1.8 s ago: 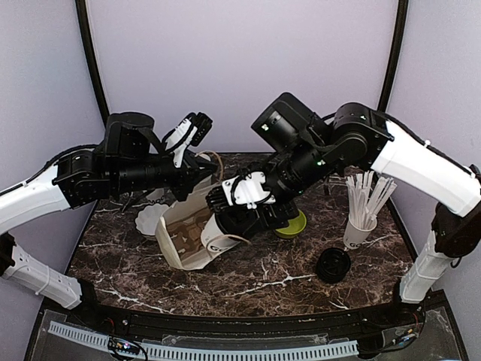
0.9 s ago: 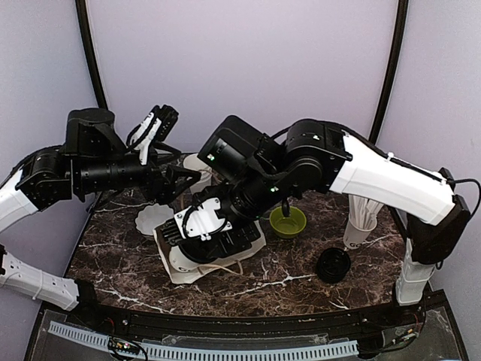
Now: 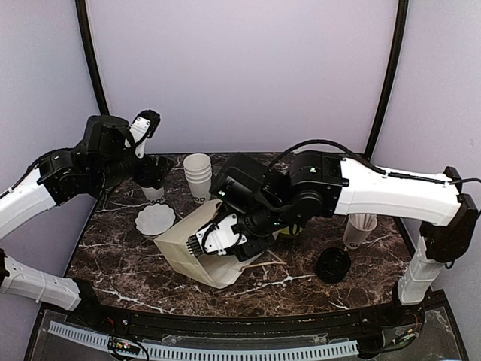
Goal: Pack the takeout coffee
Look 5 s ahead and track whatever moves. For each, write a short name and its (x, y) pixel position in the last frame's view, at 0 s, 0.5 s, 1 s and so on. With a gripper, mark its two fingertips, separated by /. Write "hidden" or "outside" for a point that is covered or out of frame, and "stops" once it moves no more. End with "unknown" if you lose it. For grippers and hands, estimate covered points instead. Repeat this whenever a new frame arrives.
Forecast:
paper bag with handles: (214, 242) (213, 237) (210, 250) (209, 263) (212, 267) (215, 272) (216, 273) (214, 271) (212, 269) (211, 264) (204, 254)
brown cardboard cup carrier: hidden (204, 250) (203, 258) (202, 265) (202, 267) (203, 268) (202, 269) (201, 268) (202, 268) stops
robot's left gripper: (144, 150)/(173, 164) (156, 165)/(182, 176) (155, 172)/(180, 182) (159, 171)/(183, 182) (168, 171)/(191, 182) (182, 190)/(201, 199) (191, 201)/(208, 210) (195, 208)/(210, 216) (195, 209)/(210, 217) (196, 209)/(210, 217) (190, 206)/(206, 216)
robot's right gripper: (234, 249)/(222, 219) (208, 241)/(196, 208) (209, 268)/(194, 237) (241, 275)/(226, 247) (238, 272)/(222, 243) (242, 276)/(226, 248) (240, 268)/(227, 240) (237, 262)/(226, 235) (237, 267)/(226, 239) (235, 266)/(224, 239) (232, 266)/(222, 239)

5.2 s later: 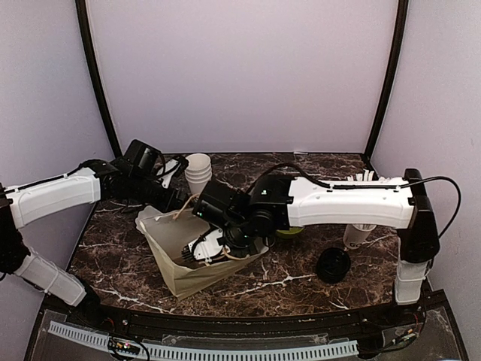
paper bag with handles: (201, 250) (198, 249) (198, 246) (197, 246) (203, 244) (213, 240) (222, 239) (232, 241) (243, 242) (241, 239) (240, 238)
brown cardboard cup carrier: (208, 266) hidden hidden hidden hidden (218, 255) hidden hidden hidden hidden hidden
robot's left gripper: (174, 198)/(193, 208) (151, 188)/(171, 196) (147, 188)/(168, 197) (147, 190)/(168, 199) (145, 190)/(166, 199) (146, 182)/(164, 194) (147, 175)/(156, 187) (184, 191)/(191, 204) (198, 181)/(198, 181) (195, 170)/(205, 178) (197, 165)/(209, 178)
robot's right gripper: (229, 261)/(220, 235) (227, 257)/(217, 233) (226, 250)/(216, 228) (222, 249)/(214, 226) (223, 251)/(215, 224) (227, 254)/(216, 220) (234, 254)/(222, 225) (234, 255)/(223, 224) (241, 253)/(226, 220) (235, 233)/(219, 196) (240, 194)/(228, 153)

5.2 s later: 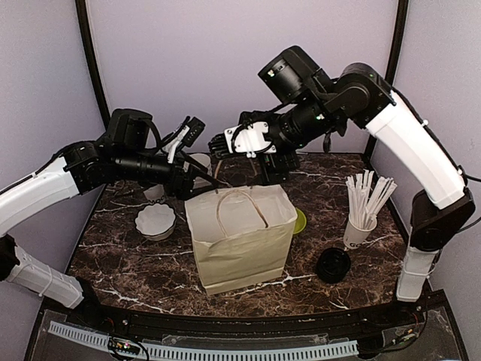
paper bag with handles: (240, 238) (238, 229) (215, 237) (224, 255) (223, 250) (222, 244) (222, 245) (224, 252) (225, 251) (223, 237) (222, 229)
white coffee cup with black lid: hidden (254, 242) (234, 236) (237, 244) (237, 240) (236, 236) (234, 236) (234, 239) hidden hidden hidden
brown cardboard cup carrier: hidden hidden (210, 235) (210, 247) (210, 246) (210, 243) (211, 243) (212, 245) (213, 243) (218, 239) (221, 236)
robot's left gripper: (207, 172)/(218, 185) (229, 163)/(229, 163) (223, 203)/(223, 203) (226, 230)/(226, 231) (225, 221)/(225, 221) (225, 211)/(225, 212) (225, 210)/(225, 210) (222, 205)/(227, 214) (195, 189)/(207, 209) (165, 184)/(185, 199) (167, 189)/(186, 203)
robot's right gripper: (250, 184)/(238, 141) (295, 133)/(298, 99) (301, 158)/(308, 129) (300, 167)/(305, 140) (292, 180)/(286, 151) (271, 238)/(262, 221) (244, 250)/(238, 236) (251, 264)/(238, 240) (246, 262)/(228, 230) (244, 249)/(229, 215) (241, 241)/(231, 214)

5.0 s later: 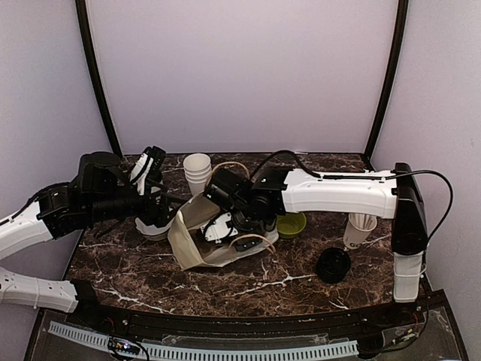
paper bag with handles: (222, 229) (223, 231) (228, 227) (231, 218) (236, 220) (237, 220) (238, 220) (235, 214) (232, 207) (231, 209) (229, 211)
white coffee cup with black lid: hidden (236, 235) (231, 228) (229, 221) (236, 222) (243, 226) (233, 225) (237, 179) (252, 122) (288, 164) (299, 234)
brown cardboard cup carrier: (221, 235) (219, 241) (224, 241) (231, 232) (234, 232) (232, 234) (233, 237) hidden hidden hidden hidden
robot's left gripper: (167, 190)/(187, 204) (164, 185)/(183, 199) (166, 181)/(181, 196) (174, 190)/(184, 204) (190, 183)/(202, 192) (189, 190)/(205, 197) (185, 180)/(203, 187) (183, 155)/(205, 163) (174, 140)/(197, 147) (162, 136)/(187, 143) (160, 142)/(184, 149)
robot's right gripper: (241, 241)/(231, 214) (241, 240)/(230, 212) (240, 238)/(229, 209) (244, 228)/(236, 199) (246, 232)/(239, 204) (248, 234)/(241, 206) (252, 238)/(240, 209) (244, 204)/(232, 169) (274, 140)/(274, 101) (316, 211)/(308, 175) (322, 247)/(307, 216)

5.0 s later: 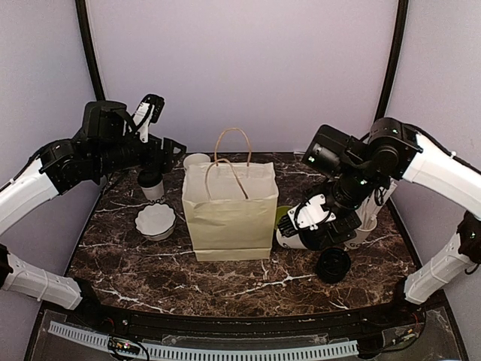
white coffee cup with black lid: (299, 235) (297, 273) (293, 277) (290, 274) (290, 274) (290, 274) (292, 272) (300, 249) (312, 180) (291, 146) (259, 170)
robot's left gripper: (160, 142)/(184, 149) (163, 154)/(187, 162) (165, 163)/(188, 172) (166, 167)/(189, 176) (167, 167)/(189, 176) (167, 167)/(189, 176) (169, 160)/(191, 170) (169, 127)/(193, 138) (208, 128)/(225, 141) (223, 148)/(223, 149) (214, 152)/(214, 152)
robot's right gripper: (322, 247)/(307, 216) (314, 281)/(296, 256) (304, 285)/(289, 261) (306, 275)/(287, 244) (302, 279)/(284, 248) (299, 278)/(285, 253) (300, 278)/(287, 256) (309, 255)/(298, 231) (328, 178)/(326, 154) (311, 141)/(310, 113) (266, 176)/(262, 147)

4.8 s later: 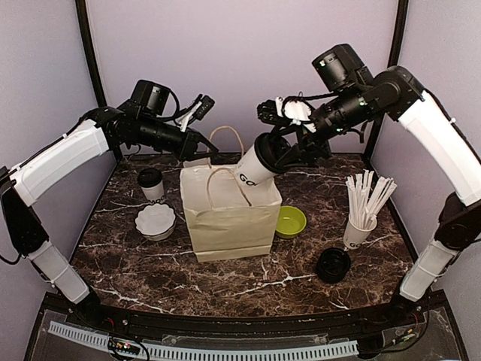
paper bag with handles: (230, 213) (227, 212) (234, 230) (236, 242) (234, 235) (235, 233) (238, 240) stops
white coffee cup with black lid: (261, 160) (255, 190) (258, 226) (260, 236) (238, 237) hidden hidden hidden hidden hidden hidden
robot's left gripper: (216, 153)/(217, 153) (211, 153)/(216, 156) (183, 131)/(193, 137) (193, 157)/(205, 164) (190, 162)/(202, 168) (182, 158)/(194, 163) (194, 166)/(205, 170) (205, 179)/(214, 182) (209, 187)/(217, 190) stops
robot's right gripper: (276, 166)/(273, 137) (259, 197)/(253, 167) (268, 238)/(256, 208) (267, 243)/(255, 213) (256, 247)/(245, 218) (230, 249)/(224, 218) (256, 251)/(247, 222) (262, 249)/(254, 221) (255, 234)/(251, 206) (254, 243)/(249, 216) (254, 245)/(249, 218)

